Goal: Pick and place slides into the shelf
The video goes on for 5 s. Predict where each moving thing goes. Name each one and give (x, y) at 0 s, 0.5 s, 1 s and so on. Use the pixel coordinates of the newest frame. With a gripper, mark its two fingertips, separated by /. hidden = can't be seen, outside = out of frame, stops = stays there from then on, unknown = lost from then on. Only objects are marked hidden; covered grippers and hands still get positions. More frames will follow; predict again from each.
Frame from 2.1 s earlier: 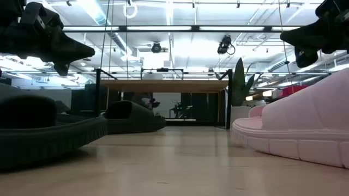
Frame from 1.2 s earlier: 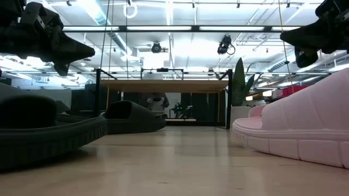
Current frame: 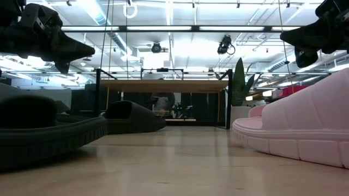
black slide sandal: (113, 119) (113, 119) (113, 119) (113, 119) (113, 119) (118, 118) (130, 92) (128, 63) (122, 45) (123, 63) (123, 74)
robot's left gripper: (94, 52)/(93, 51) (93, 56)/(92, 55) (102, 45)/(98, 43) (115, 88)/(109, 92) (127, 102)/(121, 111) (131, 103)/(128, 107) (141, 86)/(141, 86) (136, 29)/(136, 29) (122, 39)/(122, 39) (133, 58)/(133, 58) (126, 73)/(126, 73)
robot's right gripper: (282, 36)/(281, 37) (281, 28)/(280, 29) (276, 4)/(274, 7) (244, 14)/(242, 18) (231, 37)/(230, 39) (230, 37)/(229, 39) (230, 37)/(229, 39) (232, 39)/(231, 41) stops

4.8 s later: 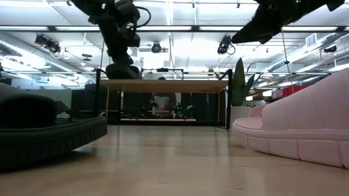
black slide sandal: (35, 131) (35, 131) (35, 131) (35, 131) (35, 131) (35, 131) (36, 131) (36, 131) (36, 132) (42, 130) (52, 113)
robot's left gripper: (126, 69)/(126, 69) (125, 73)/(126, 74) (123, 68)/(125, 73) (130, 36)/(133, 43) (115, 18)/(110, 18) (58, 19)/(39, 14) (23, 69)/outside outside outside (8, 81)/outside (44, 83)/(30, 89)
robot's right gripper: (232, 40)/(231, 42) (232, 39)/(231, 42) (232, 39)/(231, 42) (232, 39)/(231, 42) (232, 40)/(231, 43) (232, 40)/(231, 43) (233, 41)/(233, 44) (233, 42)/(233, 46) (239, 36)/(238, 42) (245, 29)/(244, 36) (248, 27)/(245, 34)

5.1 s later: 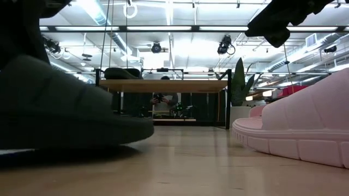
black slide sandal: (55, 109) (79, 64) (141, 32) (162, 50) (161, 70) (152, 75) (148, 75) stops
robot's left gripper: (50, 85)/(44, 88) (96, 48)/(95, 49) (145, 15)/(146, 15) (162, 41)/(162, 42) (156, 62)/(156, 62) (147, 67)/(148, 68) (146, 67)/(148, 71) (148, 52)/(151, 59) (187, 17)/(191, 13) (208, 21)/(214, 10) outside
robot's right gripper: (248, 27)/(245, 34) (248, 27)/(245, 34) (248, 27)/(245, 34) (248, 27)/(245, 34) (247, 27)/(245, 33) (247, 27)/(245, 33) (247, 26)/(245, 33) (247, 26)/(245, 33) (246, 28)/(244, 34) (245, 36)/(244, 42) (251, 38)/(249, 44)

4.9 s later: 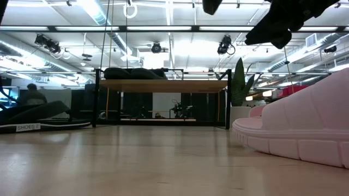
pink slide sandal: (278, 120) (278, 120) (278, 120) (278, 120) (277, 115) (278, 70) (250, 25) (216, 22) (206, 54) (209, 74) (214, 74)
robot's left gripper: outside (262, 35)/(274, 22) (260, 40)/(272, 30) (252, 51)/(261, 45) (244, 60)/(253, 56) (237, 50)/(244, 46) outside outside outside outside outside
robot's right gripper: (246, 38)/(245, 43) (276, 52)/(273, 57) (268, 85)/(270, 85) (269, 116)/(271, 111) (268, 117)/(269, 115) (268, 93)/(269, 93) (245, 31)/(245, 31) (213, 21)/(214, 21) (202, 53)/(203, 52) (208, 73)/(208, 73) (212, 74)/(213, 73)

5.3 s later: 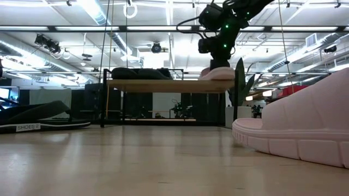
pink slide sandal: (308, 124) (308, 124) (308, 124) (308, 124) (308, 124) (304, 124) (296, 125) (289, 125) (275, 118) (260, 64) (251, 28)
robot's left gripper: outside outside (148, 0)/outside (143, 5)/(145, 0) (143, 5)/(145, 0) (143, 5)/(145, 0) (143, 5)/outside (143, 5)/outside (143, 5)/(145, 0) (156, 9)/(158, 5) (187, 41)/(191, 42)
robot's right gripper: (213, 76)/(213, 72) (214, 71)/(214, 67) (212, 48)/(214, 45) outside (318, 32)/(303, 44) outside (345, 122)/(310, 112) (281, 111)/(271, 105) (255, 105)/(254, 105) (241, 50)/(241, 50) (252, 10)/(252, 10)

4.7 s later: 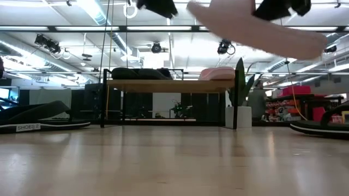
pink slide sandal: (255, 30) (248, 26) (252, 50) (270, 66) (268, 101) (263, 122) (258, 122) stops
robot's left gripper: (172, 18)/(176, 14) (199, 45)/(203, 44) (198, 61)/(202, 61) (185, 22)/(190, 21) (183, 25)/(188, 24) (182, 27)/(187, 26) (188, 39)/(192, 37) (208, 49)/(212, 50) (204, 63)/(209, 64) (205, 65)/(210, 66) (201, 67)/(205, 70)
robot's right gripper: (246, 24)/(247, 24) (255, 16)/(255, 16) (253, 42)/(253, 42) (258, 69)/(259, 69) (257, 113)/(257, 113) (253, 118)/(257, 114) (252, 51)/(255, 57) (261, 19)/(263, 28) (261, 26)/(263, 33) stops

